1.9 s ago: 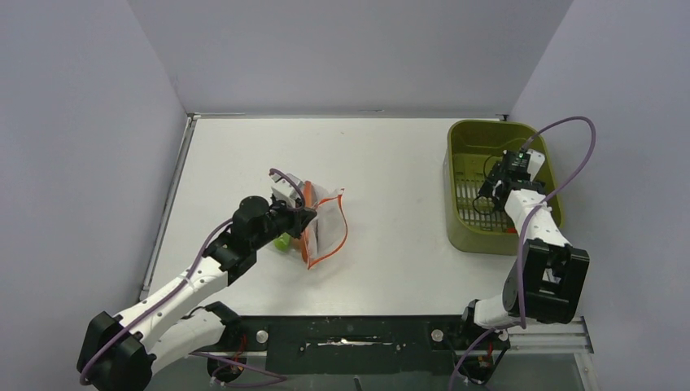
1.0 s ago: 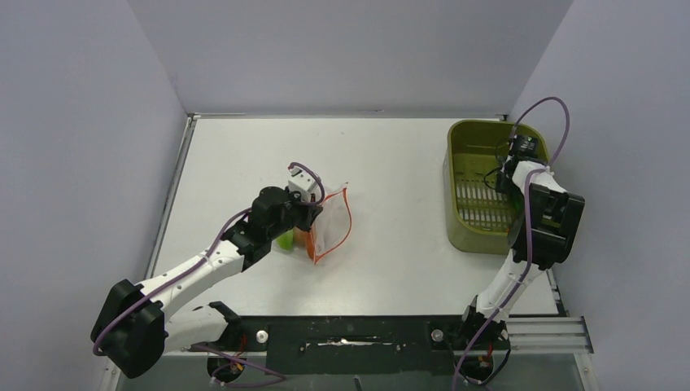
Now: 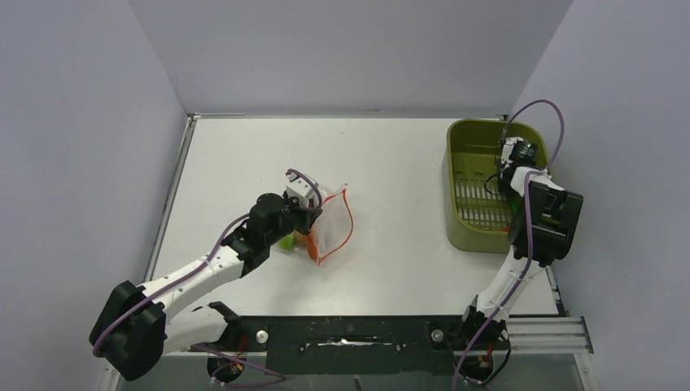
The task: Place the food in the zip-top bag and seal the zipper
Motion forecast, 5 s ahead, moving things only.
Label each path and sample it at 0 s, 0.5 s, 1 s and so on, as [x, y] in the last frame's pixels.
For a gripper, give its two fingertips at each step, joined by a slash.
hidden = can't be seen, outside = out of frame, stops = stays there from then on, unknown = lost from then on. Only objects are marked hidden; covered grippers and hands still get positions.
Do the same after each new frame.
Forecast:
clear zip-top bag with orange zipper: [318, 226] [318, 225] [314, 218] [328, 214] [347, 212] [347, 215] [351, 224] [349, 229] [356, 233] [354, 238] [354, 239]
long green chili pepper: [512, 203] [509, 201] [500, 191] [478, 175] [452, 157] [397, 175] [365, 194] [348, 213] [348, 226] [350, 234] [355, 241]
red toy fruit: [510, 229] [494, 229] [492, 229] [492, 229] [492, 229] hidden hidden hidden hidden hidden hidden
orange and dark red food slice: [307, 240] [306, 238] [302, 231] [320, 226] [345, 222] [347, 219] [351, 231] [350, 236] [355, 245] [353, 250] [353, 252]
robot's left gripper: [321, 209]/[321, 209] [326, 205]/[326, 205] [328, 196]/[328, 196] [332, 182]/[332, 182] [337, 182]/[337, 182] [343, 184]/[343, 184] [349, 191]/[349, 191] [352, 198]/[352, 198] [352, 203]/[352, 203] [353, 211]/[353, 211] [353, 214]/[353, 214]
robot's right gripper: [507, 189]/[508, 189] [507, 171]/[509, 171] [500, 147]/[502, 147] [469, 138]/[472, 138] [436, 123]/[438, 121] [382, 160]/[383, 158] [348, 195]/[348, 192] [335, 209]/[335, 206] [344, 226]/[343, 223] [341, 232]/[340, 229] [350, 235]/[349, 233]

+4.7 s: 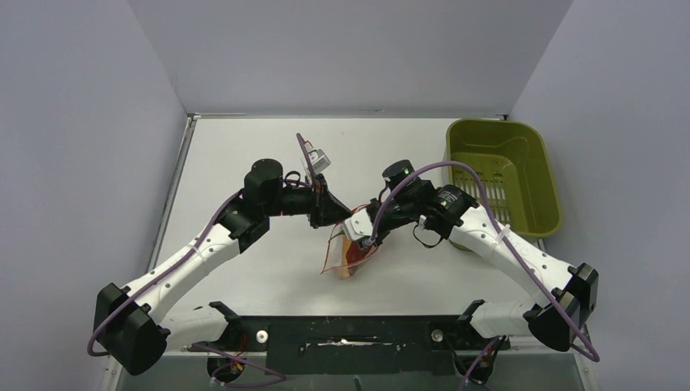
clear zip-top bag with orange zipper: [353, 240] [354, 239] [352, 237] [343, 221] [329, 211] [317, 212] [318, 215] [318, 218] [324, 215] [319, 201] [310, 192]
olive green plastic bin: [501, 185] [501, 185] [501, 185] [501, 185] [501, 185] [501, 185] [501, 185] [501, 185] [497, 182] [484, 181] [470, 177]
long green chili pepper: [351, 237] [356, 244] [356, 251] [348, 239] [336, 219] [320, 221] [321, 225] [323, 230] [329, 226] [321, 215] [313, 195]
orange and dark red food slice: [353, 252] [352, 251] [348, 246] [342, 229] [329, 214] [316, 213] [319, 215] [320, 219] [327, 219] [318, 212] [307, 205]
light green toy vegetable: hidden hidden hidden [333, 258] [319, 247] [299, 242] [300, 242] [296, 239] [300, 236] [300, 233] [294, 226]
robot's left gripper: [354, 215]/[354, 215] [352, 212]/[352, 212] [350, 208]/[350, 208] [329, 188]/[329, 188] [313, 179]/[313, 179] [308, 183]/[308, 183] [307, 187]/[307, 187] [307, 189]/[307, 189] [318, 181]/[318, 181] [309, 163]/[309, 163] [297, 156]/[297, 156]
robot's right gripper: [345, 231]/[344, 229] [352, 240]/[350, 236] [351, 242]/[344, 220] [357, 213]/[368, 186] [400, 174]/[426, 167] [445, 171]/[471, 172] [449, 178]/[466, 177] [446, 180]/[452, 179] [447, 186]/[450, 185] [439, 204]/[441, 203] [443, 210]/[446, 205]

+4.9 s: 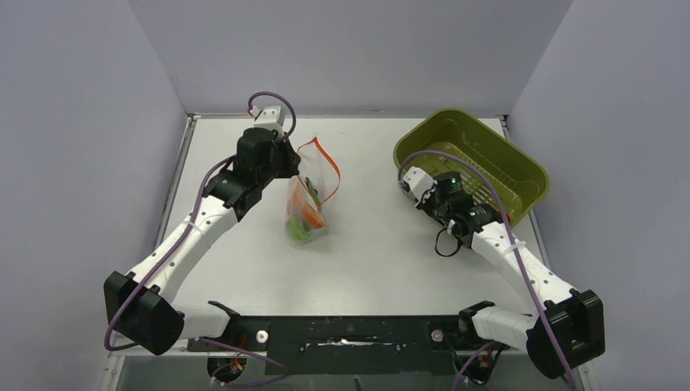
olive green plastic bin: [471, 176] [468, 179] [468, 179] [468, 179] [468, 179] [468, 178] [466, 174] [457, 173] [437, 187] stops
red toy fruit: hidden hidden [491, 220] [491, 219] [492, 218] [491, 217] [488, 210] [483, 204] [474, 200] stops
robot's right gripper: [440, 205]/[441, 204] [440, 199]/[453, 191] [449, 179]/[468, 183] [488, 196]/[502, 212] [497, 211]/[508, 228] [499, 212]/[510, 230] [493, 221]/[502, 237] [499, 214]/[502, 217] [507, 210]/[510, 211] [510, 205]/[517, 205] [505, 191]/[529, 196]

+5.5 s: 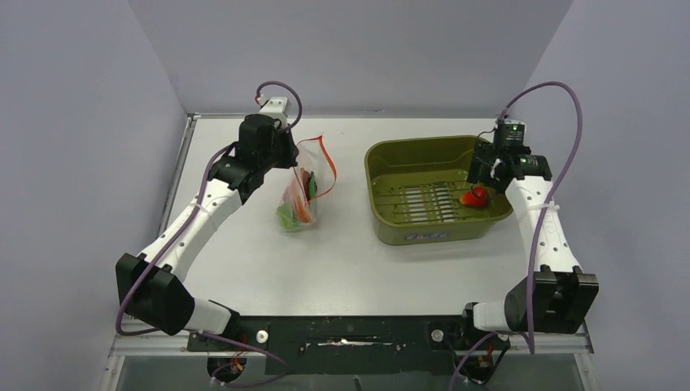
clear zip-top bag with orange zipper: [307, 185] [307, 185] [307, 185] [307, 185] [307, 185] [306, 180] [311, 175] [312, 191] [306, 213] [310, 218] [310, 222]
long green chili pepper: [313, 189] [313, 189] [313, 189] [313, 189] [313, 189] [310, 188] [312, 188] [315, 203] [309, 224] [313, 230] [314, 234]
red toy fruit: [475, 197] [475, 197] [475, 192] [475, 189] hidden [459, 154] [433, 142] [365, 153] [334, 188] [318, 197] [317, 204]
orange and dark red food slice: [303, 197] [303, 197] [303, 197] [303, 197] [303, 197] [302, 187] [306, 180] [309, 195] [304, 215] [305, 223] [307, 225]
light green toy vegetable: [288, 217] [288, 217] [288, 217] [288, 217] [288, 217] [286, 213] [293, 207] [295, 224] [285, 239] [292, 240] [290, 243]
robot's left gripper: [297, 150]/[297, 150] [297, 151]/[297, 151] [297, 151]/[297, 151] [297, 151]/[297, 151] [297, 151]/[297, 151] [296, 150]/[296, 150] [302, 141]/[302, 141] [296, 165]/[296, 165] [305, 179]/[305, 179] [307, 184]/[307, 184] [306, 191]/[306, 191]
robot's right gripper: [479, 180]/[504, 184] [469, 190]/[496, 194] [463, 191]/[489, 197] [467, 186]/[488, 191] [469, 177]/[491, 182] [459, 161]/[483, 166] [424, 136]/[449, 136] [344, 165]/[366, 154] [317, 208]/[334, 190] [310, 213]/[327, 196] [312, 213]/[333, 193]

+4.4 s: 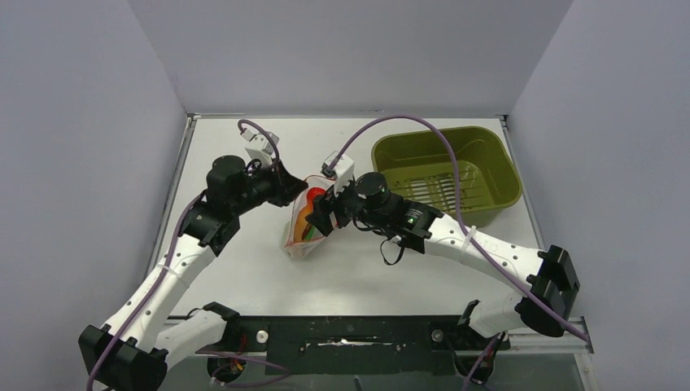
clear zip-top bag with orange zipper: [309, 217] [310, 221] [310, 224] [312, 237] [312, 251] [310, 257] [309, 257] [310, 257] [314, 248] [318, 249] [321, 251]
long green chili pepper: [313, 229] [314, 233] [314, 235] [312, 247] [310, 260] [309, 264] [309, 265] [310, 265] [313, 260] [319, 261] [326, 262]
red toy fruit: [317, 199] [320, 194] [310, 228] [313, 237] [319, 247] [335, 252] [338, 254] [339, 253] [343, 242] [350, 246] [357, 249]
orange and dark red food slice: [304, 221] [306, 226] [308, 223] [309, 236] [308, 252] [305, 258] [307, 258] [308, 258] [314, 252] stops
robot's left gripper: [307, 183]/[307, 183] [307, 188]/[307, 188] [307, 191]/[307, 191] [313, 204]/[313, 204] [318, 225]/[318, 225] [318, 230]/[318, 230] [317, 231]/[317, 231] [318, 231]/[318, 231] [315, 211]/[318, 224] [339, 215]/[340, 227] [348, 219]/[348, 230]
robot's right gripper: [309, 215]/[326, 198] [311, 211]/[332, 193] [314, 214]/[335, 192] [354, 222]/[362, 203] [360, 250]/[362, 230] [352, 256]/[352, 237] [349, 249]/[349, 243] [348, 248]/[348, 247] [350, 237]/[350, 237] [346, 229]/[346, 229] [345, 232]/[345, 232]

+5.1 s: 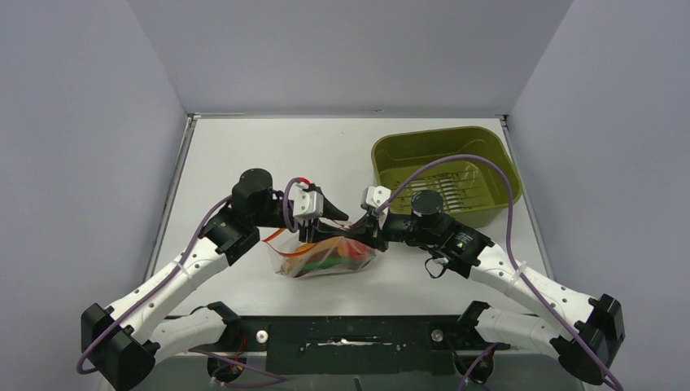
clear zip-top bag with orange zipper: [321, 251] [320, 252] [322, 252] [323, 256] [324, 255] [326, 253] [326, 254] [323, 256] [323, 255] [327, 250] [336, 245]
robot's left gripper: [349, 220]/[349, 230] [349, 226]/[349, 226] [345, 228]/[345, 229] [344, 228]/[344, 229] [344, 230]/[344, 231] [339, 231]/[339, 231] [328, 234]/[328, 235] [327, 237]/[327, 237] [326, 237]/[326, 238] [318, 233]/[318, 233] [303, 232]/[303, 233]
robot's right gripper: [345, 232]/[345, 232] [348, 232]/[348, 232] [351, 235]/[351, 233] [347, 240]/[349, 228] [344, 237]/[345, 229] [345, 231]/[345, 231] [352, 230]/[352, 230] [336, 244]/[338, 231] [337, 235]/[337, 235] [349, 223]/[349, 223] [363, 209]/[363, 209]

